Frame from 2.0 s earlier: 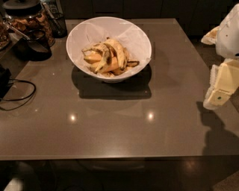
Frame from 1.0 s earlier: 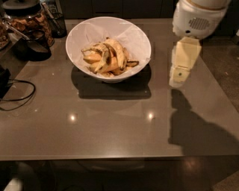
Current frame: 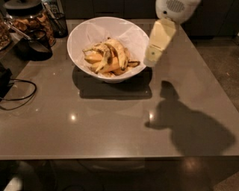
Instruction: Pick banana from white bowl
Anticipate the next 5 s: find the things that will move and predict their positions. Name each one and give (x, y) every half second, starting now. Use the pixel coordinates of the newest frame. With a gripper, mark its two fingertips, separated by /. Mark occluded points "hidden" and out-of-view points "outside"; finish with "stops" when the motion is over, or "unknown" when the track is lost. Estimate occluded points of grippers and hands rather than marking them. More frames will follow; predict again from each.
robot gripper with cream fingers: (148, 65)/(152, 60) (139, 58)/(143, 53) (129, 50)/(134, 46) (123, 49)/(128, 45) (118, 49)/(124, 45) (118, 48)/(125, 44) (118, 48)/(125, 44) (117, 49)/(125, 44) (116, 51)/(126, 46) (115, 53)/(126, 47) (115, 54)/(126, 49)

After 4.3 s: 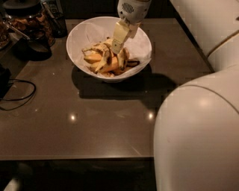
yellow banana with dark tip: (118, 51) (118, 51) (118, 51) (118, 51) (118, 51) (118, 50) (118, 50) (119, 49) (122, 47) (125, 44) (125, 43)
robot gripper with cream fingers: (115, 52)/(126, 47) (115, 54)/(126, 48) (115, 55)/(126, 50) (115, 56)/(126, 51) (115, 57)/(126, 52) (114, 57)/(123, 52) (116, 56)/(123, 51) (118, 55)/(124, 50) (121, 52)/(127, 47) (126, 49)/(130, 44) (125, 47)/(130, 42)

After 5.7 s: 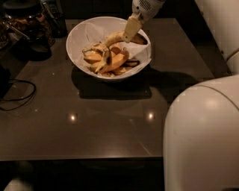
yellow banana with dark tip: (125, 38) (126, 34) (126, 33) (132, 31) (138, 32) (139, 30) (136, 25) (144, 23) (149, 28) (155, 35) (158, 43)
brown-spotted banana: (103, 55) (103, 55) (103, 55) (109, 57) (113, 57) (113, 55) (112, 51) (119, 57) (124, 62) (127, 65) (128, 65)
robot gripper with cream fingers: (126, 41)/(130, 37) (126, 38)/(130, 33) (126, 37)/(130, 32) (132, 35)/(135, 30) (137, 36)/(139, 30) (138, 34)/(140, 29) (135, 28)/(137, 23) (144, 26)/(145, 21) (149, 32)/(150, 26) (154, 39)/(155, 32) (157, 48)/(158, 40)

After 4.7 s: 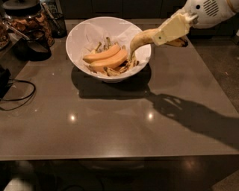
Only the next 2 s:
yellow banana with dark tip: (156, 38) (158, 46) (158, 57) (156, 69) (155, 81)
robot gripper with cream fingers: (155, 43)/(156, 35) (158, 51)/(159, 43) (159, 61)/(159, 53) (157, 74)/(158, 64) (156, 86)/(157, 76)

